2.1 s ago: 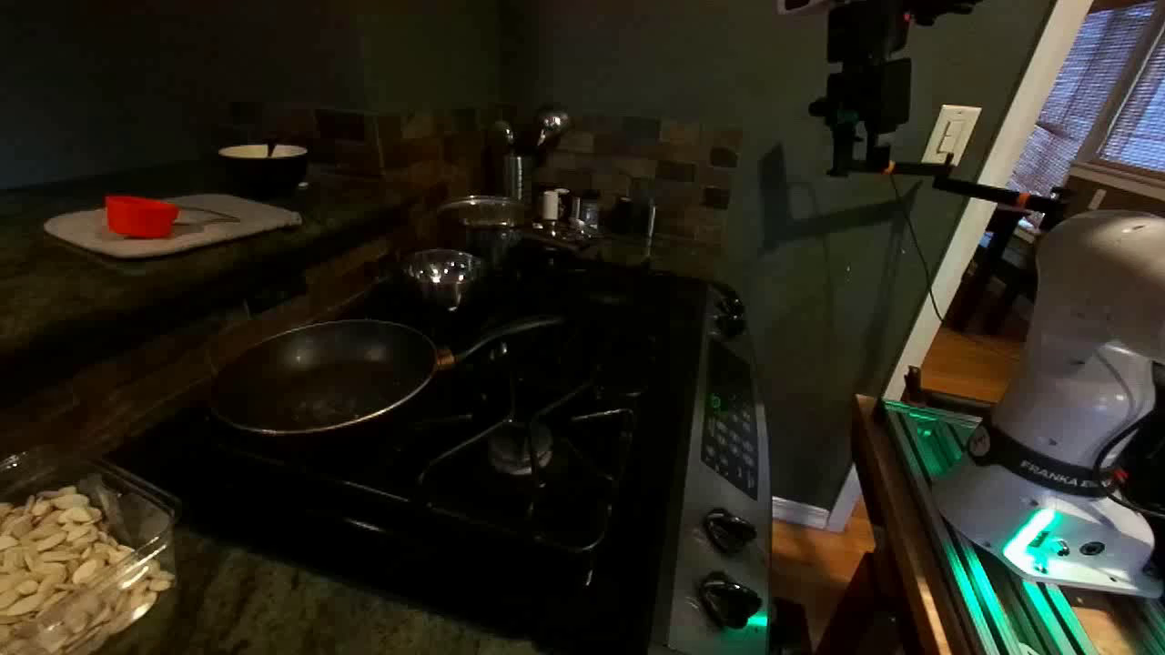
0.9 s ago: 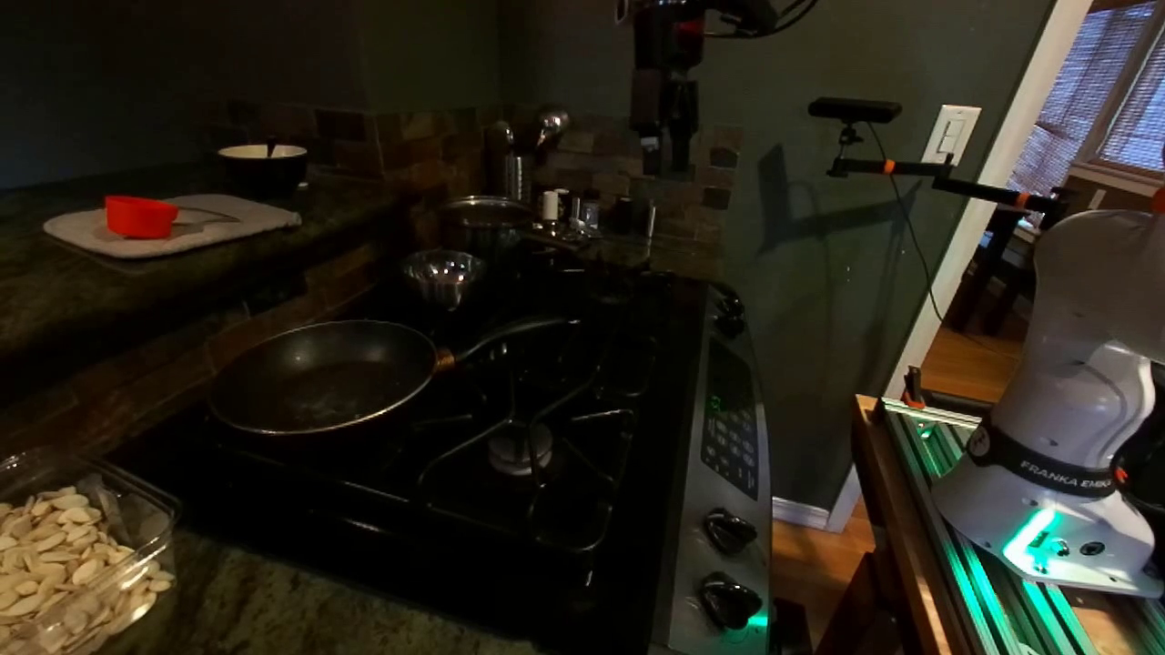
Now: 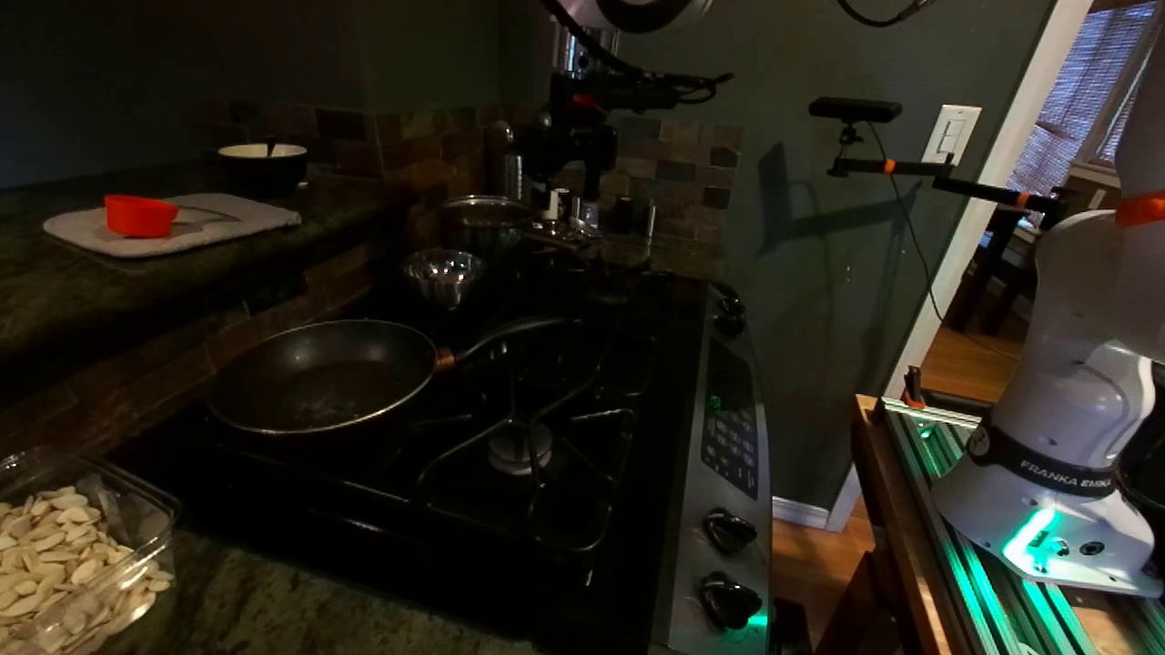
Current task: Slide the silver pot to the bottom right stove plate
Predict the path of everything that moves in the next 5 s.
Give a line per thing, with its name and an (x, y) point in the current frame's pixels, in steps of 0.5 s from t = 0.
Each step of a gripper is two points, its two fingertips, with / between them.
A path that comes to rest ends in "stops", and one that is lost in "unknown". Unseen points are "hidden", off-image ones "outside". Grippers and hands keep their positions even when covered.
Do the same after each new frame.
gripper: (589, 199)/(546, 208) (586, 202)/(543, 210) (551, 215)/(505, 216) (543, 220)/(500, 224) (541, 231)/(504, 237) (527, 235)/(509, 239) (529, 240)/(510, 245) (529, 237)/(510, 241) (547, 228)/(528, 232) (562, 233)/(543, 238) (558, 235)/(543, 239)

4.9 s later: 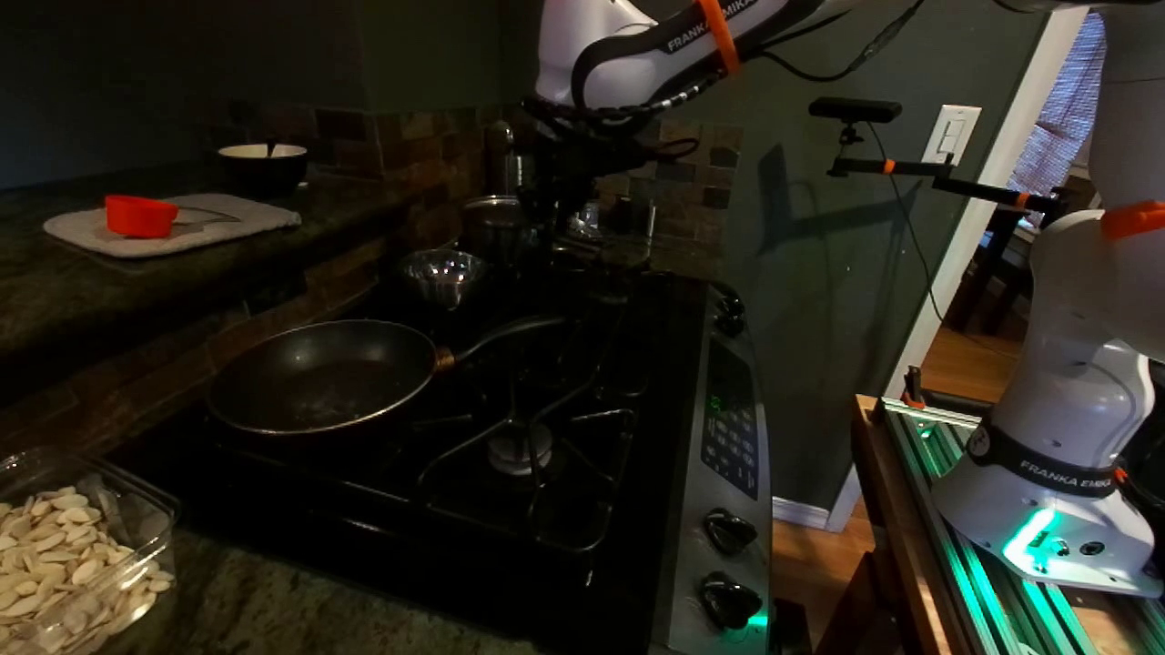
silver pot: (512, 229) (513, 229) (514, 229) (515, 229) (515, 229) (516, 229) (524, 231) (541, 232) (558, 233) (575, 234) (593, 239)
gripper: (559, 234)/(543, 239) (568, 232)/(539, 241) (579, 243)/(550, 252) (566, 251)/(550, 254) (565, 251)/(550, 254) (563, 241)/(548, 243) (573, 236)/(557, 239) (590, 237)/(574, 240) (604, 240)/(588, 242) (622, 247)/(606, 249) (646, 256)/(628, 259)

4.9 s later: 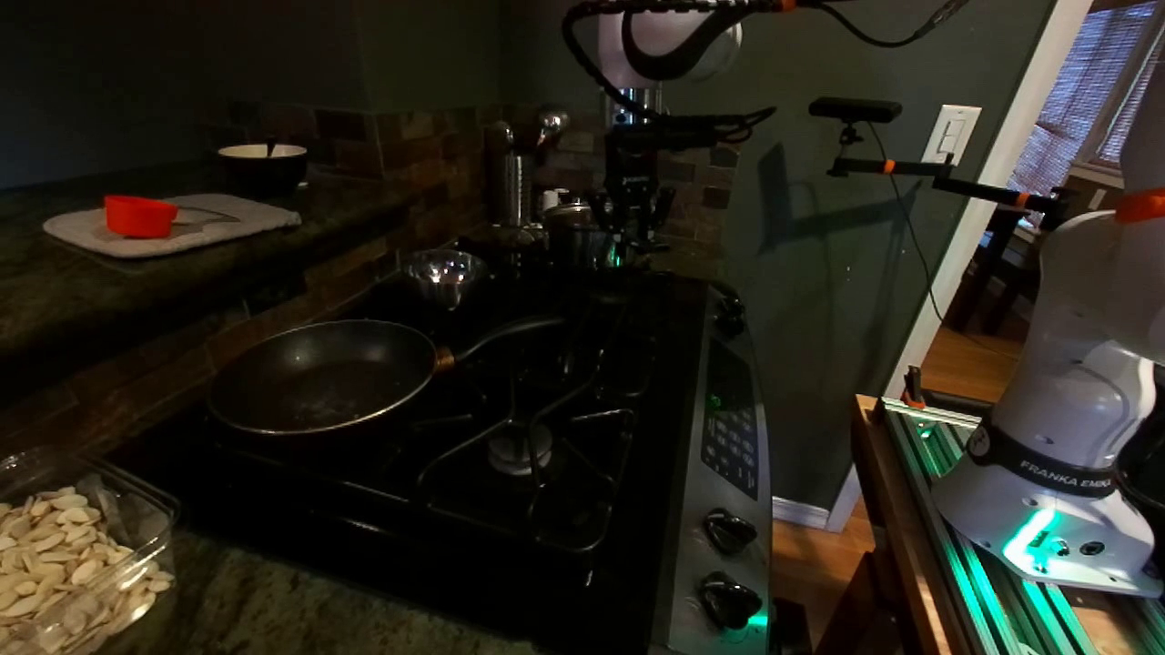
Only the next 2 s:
silver pot: (590, 238) (603, 242) (612, 244) stops
gripper: (641, 255)/(623, 257) (652, 262)/(634, 264) (664, 279)/(646, 281) (663, 277)/(645, 280) (669, 263)/(633, 267)

